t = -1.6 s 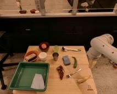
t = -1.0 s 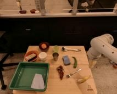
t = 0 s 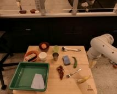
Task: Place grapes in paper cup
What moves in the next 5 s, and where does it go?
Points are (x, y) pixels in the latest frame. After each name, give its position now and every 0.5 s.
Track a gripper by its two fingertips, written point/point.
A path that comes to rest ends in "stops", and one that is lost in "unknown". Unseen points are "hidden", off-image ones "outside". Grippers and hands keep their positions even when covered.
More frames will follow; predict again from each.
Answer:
robot's right gripper: (90, 67)/(87, 54) (90, 67)/(87, 54) (90, 67)/(87, 54) (90, 67)/(87, 54) (90, 67)/(87, 54) (90, 68)/(85, 55) (87, 70)/(76, 61) (86, 71)/(75, 62) (84, 71)/(72, 63) (79, 71)/(66, 65) (75, 71)/(62, 65)

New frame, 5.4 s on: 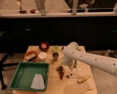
robot's right gripper: (71, 71)/(59, 66) (69, 72)/(56, 68) (68, 74)/(56, 69) (66, 75)/(54, 70) (65, 77)/(53, 72) (65, 77)/(53, 73) (65, 76)/(53, 71) (64, 74)/(52, 69) (64, 72)/(52, 69) (62, 71)/(55, 69) (59, 69)/(58, 69)

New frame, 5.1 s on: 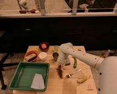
bunch of red grapes: (60, 71) (61, 69) (61, 67) (59, 66) (56, 64) (53, 63) (52, 63) (51, 61) (49, 59) (47, 57) (45, 55)
robot's right gripper: (59, 69)/(58, 68) (60, 67)/(60, 67) (61, 65)/(60, 65) (59, 64)/(59, 63) (55, 62)/(55, 61) (51, 61)/(50, 60) (51, 61)/(51, 60) (50, 59)/(50, 59) (49, 57)/(48, 56) (47, 55)/(46, 54) (45, 53)/(45, 52)

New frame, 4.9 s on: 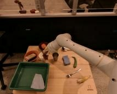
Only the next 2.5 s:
bunch of red grapes: (46, 55) (44, 54) (43, 52) stops
robot's right gripper: (45, 53)/(45, 52) (44, 51)/(43, 51) (43, 49)/(42, 49) (42, 49)/(42, 49) (42, 50)/(42, 49) (44, 52)/(40, 48)

